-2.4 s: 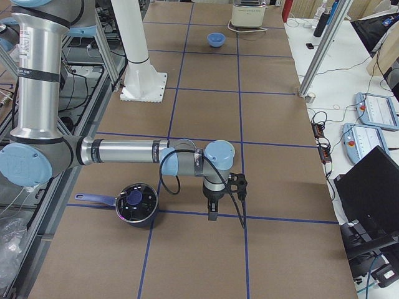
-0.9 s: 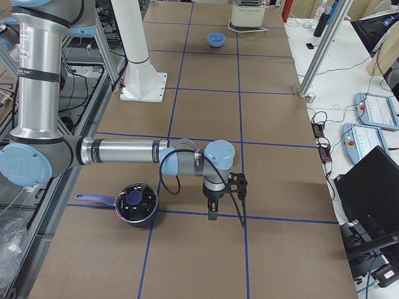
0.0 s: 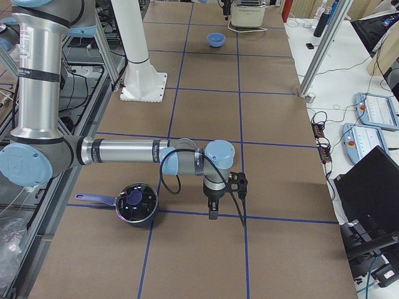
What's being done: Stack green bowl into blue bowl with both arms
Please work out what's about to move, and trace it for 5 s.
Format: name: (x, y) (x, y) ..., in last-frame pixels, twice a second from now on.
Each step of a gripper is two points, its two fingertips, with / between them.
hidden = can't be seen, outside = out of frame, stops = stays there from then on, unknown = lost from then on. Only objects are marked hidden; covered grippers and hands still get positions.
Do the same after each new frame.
blue bowl: (216, 40) (216, 40) (216, 40) (218, 42) (220, 44) (220, 52) (217, 68) (213, 84) stops
robot's left gripper: (229, 15)/(227, 20) (222, 28)/(219, 33) (219, 33)/(218, 36) (218, 35)/(218, 35) (220, 35)/(220, 35) (222, 47)/(222, 47) (216, 69)/(216, 69) (215, 76)/(215, 77) (214, 78)/(214, 78) (217, 74)/(215, 79) (225, 50)/(222, 57)
robot's right gripper: (212, 194)/(212, 216) (212, 196)/(213, 218) (212, 198)/(213, 220) (212, 198)/(213, 220) (212, 198)/(213, 220) (212, 199)/(213, 220) (212, 199)/(213, 221) (212, 200)/(213, 222) (212, 200)/(213, 222) (213, 199)/(214, 221) (222, 189)/(225, 210)

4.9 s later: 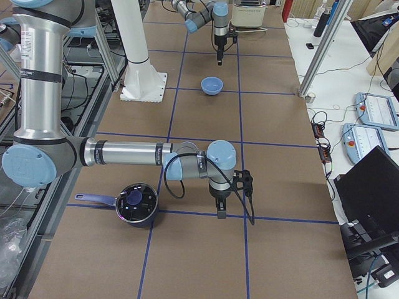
green bowl: hidden (221, 152) (221, 152) (221, 152) (221, 152) (222, 152) (222, 152) (224, 148) (230, 128) (233, 105) (228, 83)
robot's left gripper: (222, 59)/(220, 65) (234, 30)/(230, 37) outside/(236, 4) outside outside outside outside outside outside outside outside
robot's right gripper: (219, 194)/(221, 215) (228, 168)/(231, 188) (229, 140)/(230, 158) (229, 132)/(231, 148) (227, 146)/(230, 161) (227, 155)/(230, 167) (224, 157)/(227, 167) (224, 162)/(225, 162) (226, 149)/(226, 150) (235, 112)/(235, 113) (224, 86)/(224, 87)

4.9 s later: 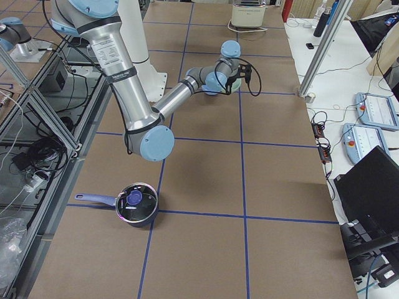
green bowl: (231, 83) (222, 82) (214, 81) (213, 81) stops
robot's right gripper: (228, 92)/(228, 93) (215, 82)/(215, 82) (211, 86)/(211, 87) (211, 90)/(211, 90) (210, 90)/(210, 91) (210, 90)/(210, 91) (218, 85)/(217, 92) (241, 101)/(242, 113) (238, 152)/(242, 168) (220, 190)/(224, 211) (213, 202)/(214, 225)

